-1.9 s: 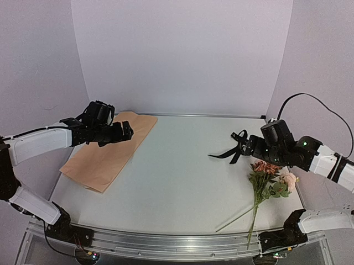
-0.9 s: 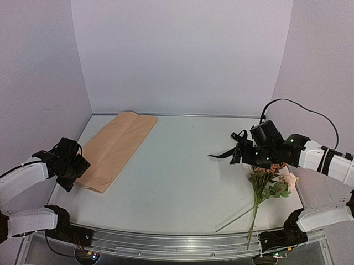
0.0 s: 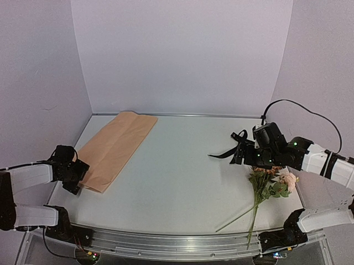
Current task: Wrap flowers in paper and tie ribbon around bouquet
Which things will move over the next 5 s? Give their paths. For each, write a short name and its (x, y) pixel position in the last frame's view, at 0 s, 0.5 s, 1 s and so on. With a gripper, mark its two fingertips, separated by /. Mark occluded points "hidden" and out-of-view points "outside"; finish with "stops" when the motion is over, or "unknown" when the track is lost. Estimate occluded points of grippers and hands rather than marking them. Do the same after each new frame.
peach and beige wrapping paper: (110, 150) (110, 150) (110, 148) (115, 148) (131, 161) (145, 169) (144, 169) (145, 168) (148, 165) (151, 163) (153, 163)
left gripper: (76, 194)/(89, 167) (79, 188)/(85, 176) (83, 171)/(85, 167) (103, 152)/(104, 149) (156, 178)/(158, 174) (169, 201)/(173, 198) (165, 202)/(169, 199) (159, 199)/(163, 194) (137, 183)/(144, 173) (116, 168)/(126, 153) (119, 166)/(124, 149)
right gripper: (233, 163)/(235, 155) (233, 163)/(235, 155) (233, 164)/(234, 155) (231, 164)/(232, 156) (228, 162)/(224, 153) (215, 160)/(199, 153) (189, 166)/(172, 158) (178, 168)/(166, 162) (179, 167)/(171, 162) (180, 165)/(176, 162) (177, 166)/(176, 163)

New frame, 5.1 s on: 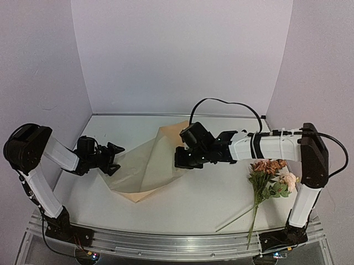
peach and beige wrapping paper: (153, 163) (152, 157) (165, 151) (164, 157) (164, 160) (162, 161) (164, 164) (164, 164) (163, 165) stops
left gripper: (120, 167)/(125, 149) (115, 168)/(119, 150) (111, 171)/(114, 152) (109, 174)/(113, 155) (106, 172)/(113, 154) (107, 165)/(117, 149) (111, 160)/(123, 145) (110, 170)/(122, 156) (110, 172)/(121, 157) (114, 166)/(126, 152) (114, 164)/(126, 151)
right gripper: (176, 167)/(175, 163) (180, 166)/(178, 163) (198, 188)/(197, 185) (201, 193)/(200, 190) (198, 199)/(195, 197) (193, 198)/(191, 195) (207, 202)/(203, 198) (213, 209)/(197, 200) (202, 214)/(198, 210) (189, 213)/(184, 209) (199, 210)/(185, 198)

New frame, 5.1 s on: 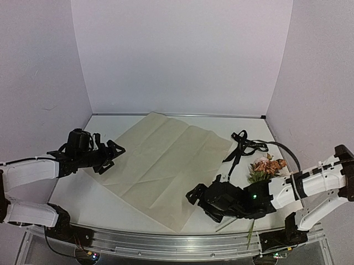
bunch of artificial flowers: (265, 185) (265, 185) (265, 185) (265, 185) (265, 184) (267, 177) (268, 168) (219, 120) (174, 107) (162, 121) (173, 130)
left gripper: (114, 164)/(126, 150) (117, 157)/(131, 144) (124, 161)/(137, 149) (127, 157)/(139, 145) (129, 155)/(141, 142) (129, 156)/(141, 143) (130, 156)/(142, 144) (134, 149)/(146, 137) (130, 151)/(142, 139) (124, 153)/(135, 142) (125, 152)/(137, 142)
right gripper: (202, 209)/(186, 195) (239, 178)/(231, 174) (268, 190)/(257, 177) (278, 208)/(259, 191) (262, 208)/(248, 197) (259, 196)/(250, 188) (257, 185)/(251, 179) (217, 144)/(214, 140) (173, 125)/(170, 122) (161, 137)/(158, 133) (170, 145)/(167, 142)

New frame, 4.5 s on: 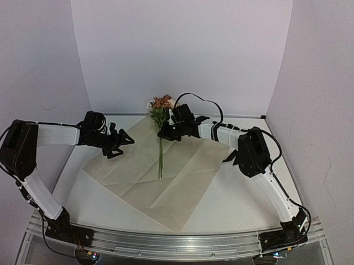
peach and beige wrapping paper: (161, 167) (166, 170) (171, 172) stops
bunch of artificial flowers: (161, 123) (174, 131) (185, 138) (179, 137) (174, 136) stops
black ribbon: (242, 147) (246, 149) (249, 151) stops
left gripper: (123, 153)/(135, 142) (125, 152)/(137, 142) (127, 151)/(139, 141) (128, 150)/(140, 141) (129, 149)/(140, 140) (129, 149)/(140, 139) (128, 149)/(140, 139) (128, 148)/(139, 138) (128, 152)/(140, 142) (133, 178)/(146, 170) (131, 187)/(145, 180)
right gripper: (160, 137)/(158, 134) (170, 146)/(167, 142) (179, 153)/(176, 149) (176, 151)/(173, 148) (173, 149)/(170, 147) (178, 148)/(171, 144) (180, 148)/(172, 143) (189, 161)/(181, 156) (212, 195)/(199, 189) (212, 221)/(196, 212) (199, 233)/(183, 221)

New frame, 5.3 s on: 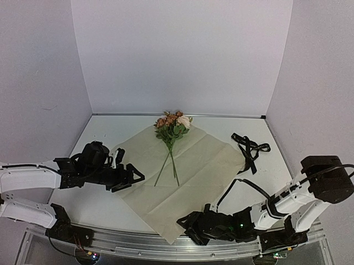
peach and beige wrapping paper: (170, 173) (170, 173) (169, 170) (169, 166) (169, 165) (169, 165) (169, 165) (169, 165) (169, 163) (168, 160) (168, 158)
left gripper: (132, 185)/(145, 178) (132, 185)/(145, 179) (147, 188)/(155, 185) (157, 185)/(161, 182) (156, 190)/(159, 187) (150, 185)/(153, 182) (150, 187)/(146, 176) (153, 185)/(150, 179) (158, 175)/(158, 172) (161, 158)/(161, 155) (163, 148)/(164, 146)
right gripper: (190, 236)/(176, 222) (185, 230)/(179, 223) (176, 216)/(173, 212) (175, 193)/(173, 190) (174, 186)/(171, 183) (173, 183)/(170, 180) (172, 181)/(169, 179) (171, 182)/(168, 179) (178, 179)/(172, 166) (191, 170)/(186, 159) (190, 171)/(186, 162)

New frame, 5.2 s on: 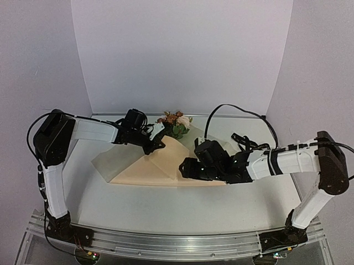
left gripper: (164, 147)/(165, 145) (165, 151)/(166, 148) (166, 149)/(167, 147) (167, 147)/(168, 145) (161, 137)/(162, 133) (144, 143)/(152, 137) (140, 169)/(152, 161) (152, 179)/(160, 173) (153, 180)/(161, 175) (154, 177)/(163, 172) (158, 172)/(167, 167)
right gripper: (183, 176)/(179, 167) (178, 185)/(174, 177) (173, 190)/(170, 179) (173, 193)/(170, 178) (171, 193)/(169, 178) (171, 192)/(169, 177) (174, 190)/(172, 176) (180, 189)/(179, 175) (192, 191)/(191, 178) (203, 189)/(205, 176) (221, 187)/(211, 175)

